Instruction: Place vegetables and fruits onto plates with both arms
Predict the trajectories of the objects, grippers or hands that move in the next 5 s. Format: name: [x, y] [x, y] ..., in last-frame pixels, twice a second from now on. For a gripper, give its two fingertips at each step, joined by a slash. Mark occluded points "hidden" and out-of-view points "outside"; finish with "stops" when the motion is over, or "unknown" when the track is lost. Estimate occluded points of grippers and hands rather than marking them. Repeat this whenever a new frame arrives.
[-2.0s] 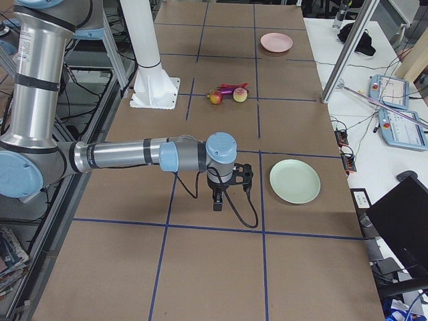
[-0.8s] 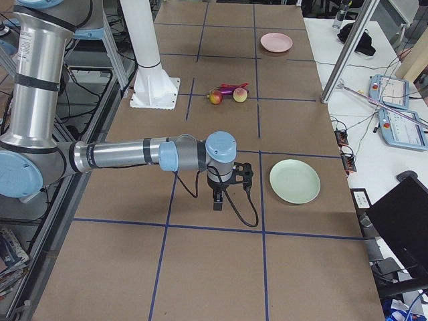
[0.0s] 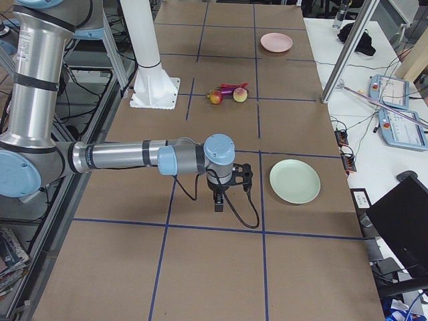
red-yellow pomegranate: [215, 97] [215, 97] [215, 97] [215, 97] [215, 97] [215, 97] [215, 97] [215, 97] [215, 97] [218, 99] [230, 107]
robot's right gripper: [219, 185]/[219, 208] [220, 182]/[220, 204] [225, 169]/[226, 189] [232, 136]/[232, 154] [227, 107]/[226, 123] [222, 88]/[220, 99] [223, 86]/[220, 97] [218, 91]/[218, 100] [217, 94]/[216, 102] [216, 96]/[215, 103] [225, 99]/[224, 107]

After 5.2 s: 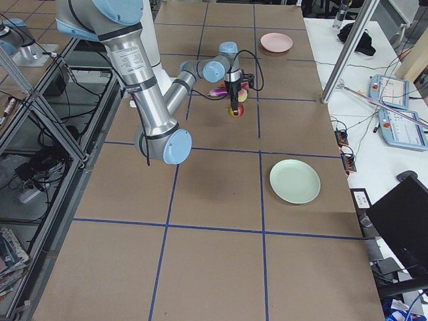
red-yellow pomegranate: [235, 110] [257, 135] [279, 160] [297, 181] [300, 181] stops
purple eggplant: [228, 92] [228, 92] [228, 92] [228, 92] [228, 92] [228, 92] [228, 92] [228, 92] [230, 90] [239, 80] [254, 61]
robot's left gripper: outside [239, 5]/[237, 8] [240, 22]/[239, 25] [236, 45]/[236, 50] [225, 69]/[225, 74] [218, 81]/[218, 87] [215, 86]/[217, 94] [218, 91]/[220, 99] [224, 90]/[226, 94] [228, 79]/[229, 82] [247, 54]/[248, 56]
robot's right gripper: [237, 109]/[237, 116] [277, 142]/[279, 151] [296, 171]/[299, 181] [295, 177]/[298, 188] [295, 164]/[299, 177] [292, 156]/[296, 170] [291, 155]/[295, 169] [289, 154]/[293, 168] [287, 153]/[291, 167] [286, 146]/[289, 160] [269, 112]/[268, 127]

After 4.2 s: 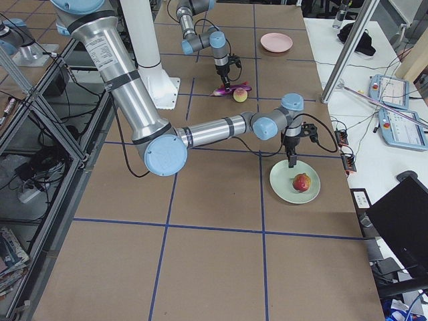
yellow-pink peach: [240, 95] [240, 95] [240, 95] [240, 95] [240, 95] [240, 95] [240, 95] [240, 95] [242, 96] [259, 118] [276, 140]
purple eggplant: [231, 90] [246, 71] [261, 53] [274, 38] [275, 38] stops
robot's left gripper: [226, 88]/[227, 91] [234, 67]/[235, 69] [256, 44]/[257, 46] [270, 36]/[271, 38] [274, 36]/[274, 38] [275, 32]/[276, 40] [275, 32]/[277, 40] [276, 31]/[277, 40] [276, 31]/[277, 40] [276, 33]/[277, 41] [267, 46]/[269, 52]
robot's right gripper: [287, 152]/[291, 167] [282, 132]/[283, 147] [256, 97]/[252, 112] [239, 81]/[233, 94] [233, 80]/[227, 92] [236, 84]/[230, 95] [240, 87]/[233, 97] [244, 89]/[236, 99] [244, 91]/[239, 99] [257, 100]/[252, 109] [275, 127]/[273, 137]

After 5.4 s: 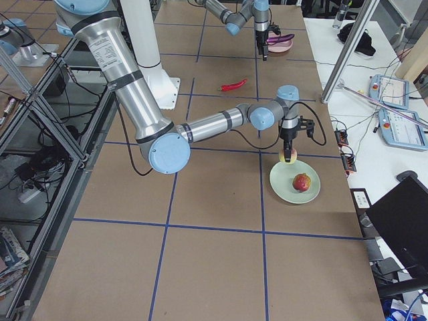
yellow-pink peach: [288, 155] [290, 166] [290, 174] [289, 176] stops
red chili pepper: [233, 86] [233, 86] [233, 86] [233, 86] [241, 79] [263, 59] [284, 40] [284, 42] [283, 44] stops
robot's left gripper: [260, 55]/[264, 61] [248, 68]/[253, 74] [227, 79]/[232, 87] [220, 84]/[224, 92] [226, 84]/[228, 87] [255, 61]/[256, 64] [274, 42]/[275, 44] [276, 38]/[276, 41] [277, 29]/[278, 37] [279, 10]/[277, 17] outside
robot's right gripper: [288, 151]/[287, 161] [291, 167]/[290, 177] [292, 166]/[292, 180] [296, 158]/[297, 174] [297, 154]/[297, 170] [290, 147]/[290, 164] [277, 134]/[278, 152] [272, 129]/[273, 147] [271, 129]/[272, 147] [273, 141]/[273, 161] [266, 165]/[269, 186]

